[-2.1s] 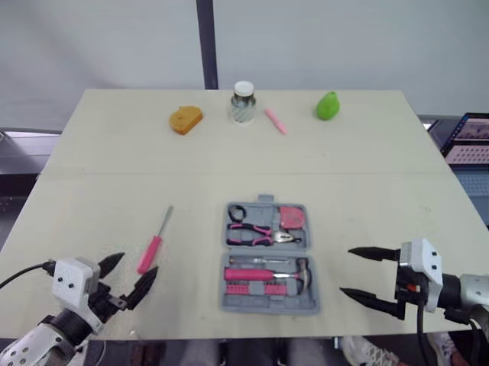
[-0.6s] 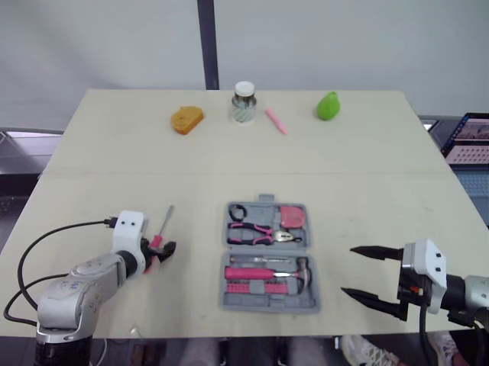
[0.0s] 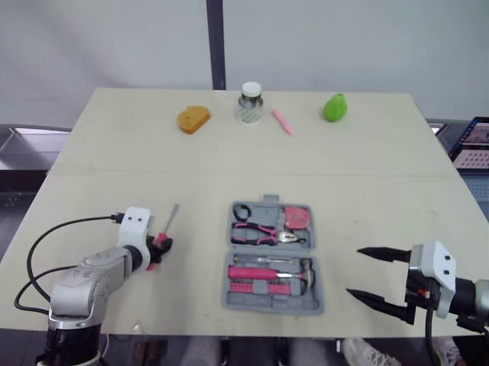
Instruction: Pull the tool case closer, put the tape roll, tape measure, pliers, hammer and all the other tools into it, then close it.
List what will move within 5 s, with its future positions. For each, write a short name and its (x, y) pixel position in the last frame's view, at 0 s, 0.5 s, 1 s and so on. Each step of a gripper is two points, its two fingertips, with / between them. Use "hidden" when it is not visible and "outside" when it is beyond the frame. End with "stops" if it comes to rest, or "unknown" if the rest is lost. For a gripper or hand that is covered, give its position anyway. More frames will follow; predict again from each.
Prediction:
pink-handled screwdriver: (160, 241) (159, 241) (187, 237) (228, 239) (256, 260) (263, 280) (269, 295) (267, 295) (266, 295) (270, 295) (273, 296)
left gripper: (152, 239)/(170, 242) (155, 239)/(165, 242) (181, 234)/(188, 243) (216, 236)/(219, 246) (244, 257)/(248, 265) (254, 276)/(256, 285) (261, 292)/(263, 300) (260, 292)/(263, 300) (260, 292)/(262, 300) (264, 292)/(265, 300) (266, 292)/(267, 302)
right gripper: (357, 251)/(346, 289) (356, 246)/(345, 284) (355, 245)/(344, 282) (358, 249)/(348, 287) (364, 264)/(358, 306) (359, 264)/(355, 307) (355, 265)/(352, 309) (355, 269)/(353, 313) (356, 272)/(354, 316) stops

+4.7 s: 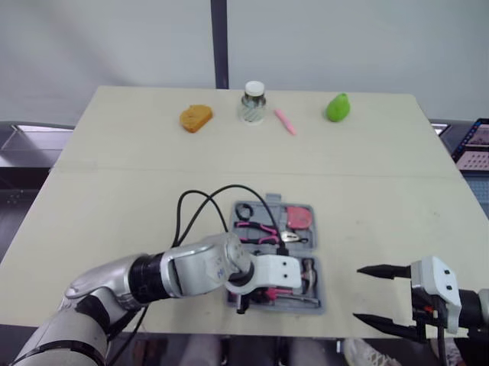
left gripper: (265, 292)/(266, 300) (267, 293)/(268, 302) (270, 291)/(271, 314) (276, 273)/(279, 291) (275, 277)/(278, 288) (273, 286)/(275, 293) (271, 294)/(272, 297) (270, 296)/(271, 299) (271, 301)/(271, 304) stops

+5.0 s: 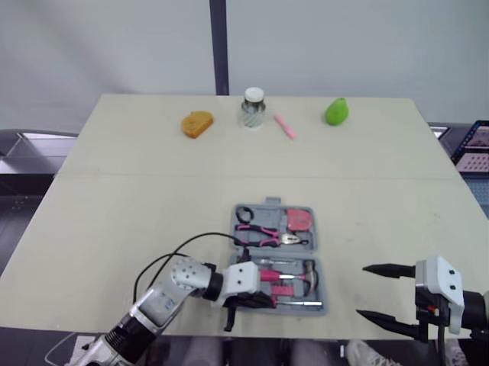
left gripper: (273, 302)/(273, 306) (274, 304)/(274, 308) (276, 307)/(277, 310) (270, 296)/(271, 299) (228, 288)/(229, 291) (186, 279)/(186, 282) (170, 269)/(170, 272) (193, 254)/(193, 257) (217, 252)/(217, 255) (226, 250)/(226, 252) (230, 251)/(230, 253)
right gripper: (362, 268)/(356, 310) (364, 269)/(358, 310) (364, 268)/(357, 310) (364, 264)/(356, 305) (359, 272)/(352, 304) (354, 281)/(347, 303) (350, 278)/(344, 291) (345, 259)/(344, 263) (334, 255)/(334, 257) (318, 252)/(318, 254) (307, 250)/(307, 253)

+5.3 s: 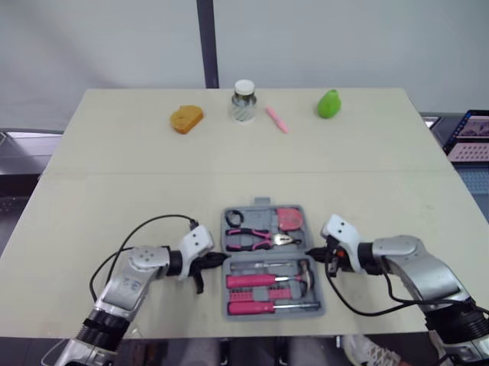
pink-handled screwdriver: (270, 307) (270, 320) (269, 322) (268, 323) stops
grey tool case: (270, 262) (269, 273) (269, 274) (269, 275) (268, 276) (269, 276) (269, 276) (269, 276) stops
black tape roll: (234, 218) (233, 226) (233, 227) (233, 228) (233, 229) (234, 228) (233, 228) (233, 228) (232, 228) (230, 229) (227, 226)
pink tape measure: (290, 219) (290, 228) (290, 229) (290, 230) (290, 231) (291, 231) (290, 230) (290, 230) (289, 230) stops
pink and black pliers: (261, 239) (260, 249) (260, 251) (259, 251) (259, 252) (260, 252) (260, 252) (260, 252) (258, 252) stops
pink-handled hammer: (271, 280) (270, 291) (270, 293) (270, 293) stops
left gripper: (231, 255)/(231, 257) (230, 265)/(230, 268) (229, 266)/(229, 268) (228, 267)/(228, 269) (226, 268)/(226, 270) (201, 264)/(201, 267) (227, 294)/(227, 297) (239, 313)/(239, 316) stops
right gripper: (305, 252)/(305, 254) (306, 263)/(306, 265) (306, 264)/(306, 267) (306, 265)/(306, 268) (307, 266)/(307, 268) (331, 254)/(331, 256) (342, 225)/(340, 229) (323, 221)/(313, 229) (310, 221)/(301, 226) (298, 222)/(290, 222) (290, 223)/(281, 224)

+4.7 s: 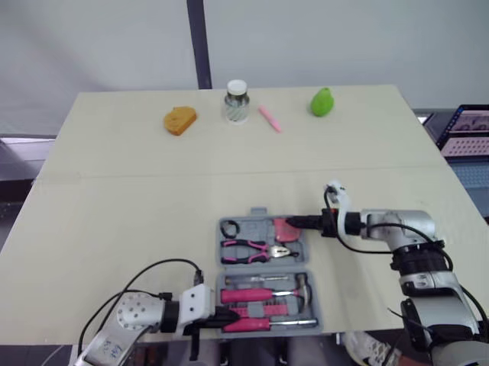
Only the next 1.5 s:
pink-handled screwdriver: (266, 324) (265, 324) (254, 334) (255, 340)
grey tool case: (266, 277) (264, 275) (262, 288) (265, 312)
black tape roll: (229, 229) (226, 225) (225, 242) hidden
pink tape measure: (287, 230) (286, 226) (299, 251) hidden
pink and black pliers: (257, 252) (254, 250) (253, 263) hidden
pink-handled hammer: (267, 294) (265, 294) (260, 303) hidden
left gripper: (240, 314)/(240, 317) (241, 313)/(241, 316) (225, 314)/(225, 317) (169, 319)/(169, 322)
right gripper: (293, 222)/(286, 221) (288, 224)/(278, 226) (309, 238)/(298, 263) (318, 279)/(315, 315)

